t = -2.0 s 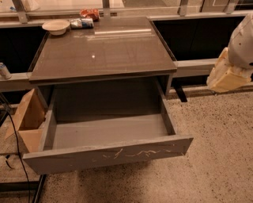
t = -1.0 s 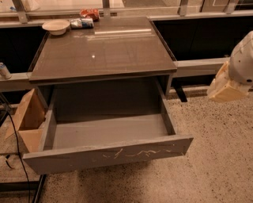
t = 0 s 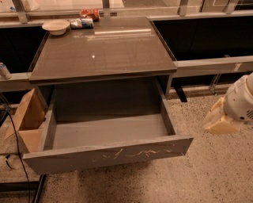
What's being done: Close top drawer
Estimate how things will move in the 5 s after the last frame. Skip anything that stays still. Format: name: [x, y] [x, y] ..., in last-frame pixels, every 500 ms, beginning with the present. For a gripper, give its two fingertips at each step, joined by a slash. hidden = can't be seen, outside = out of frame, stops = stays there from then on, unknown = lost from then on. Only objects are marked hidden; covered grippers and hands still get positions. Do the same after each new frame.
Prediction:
robot gripper with yellow fingers: [204, 123]/[206, 128] [202, 126]/[204, 131] [194, 136]/[196, 142] [185, 148]/[186, 153] [179, 153]/[180, 158] [174, 155]/[175, 161] [169, 157]/[170, 162] [164, 157]/[165, 163] [159, 157]/[160, 162] [154, 155]/[154, 160] [149, 153]/[149, 158]

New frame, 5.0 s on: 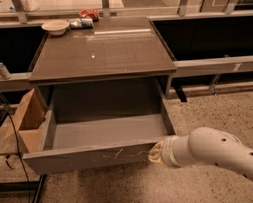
gray scratched drawer: [109, 122] [109, 122] [109, 122] [108, 116] [108, 109] stops
robot gripper with yellow fingers: [149, 153]/[149, 158] [149, 153]/[149, 158] [149, 151]/[148, 163] [153, 140]/[150, 176] [155, 132]/[151, 181] [152, 138]/[149, 172] [147, 150]/[147, 156] [143, 146]/[143, 152] [136, 142]/[136, 147] [134, 140]/[134, 146] [132, 138]/[132, 144]

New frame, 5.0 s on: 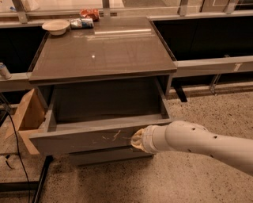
gray scratched drawer: [108, 108] [108, 108] [108, 106] [107, 103] [107, 99] [106, 96] [106, 96] [106, 95] [106, 91] [106, 86] [105, 83]
robot gripper with yellow fingers: [132, 138]/[132, 144] [132, 137]/[131, 147] [133, 134]/[130, 158] [133, 131]/[130, 153] [132, 129]/[129, 149] [132, 126]/[129, 142] [130, 124]/[130, 129] [129, 122]/[129, 126] [129, 118]/[129, 122] [127, 113]/[127, 117] [126, 110]/[126, 115]

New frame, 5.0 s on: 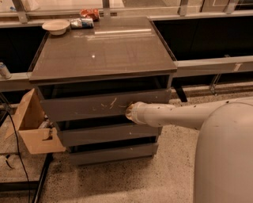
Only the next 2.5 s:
robot gripper with yellow fingers: [126, 110]/[126, 115] [126, 111]/[126, 115] [126, 114]/[126, 118] [126, 117]/[126, 121] [127, 120]/[127, 124] [127, 122]/[127, 126]

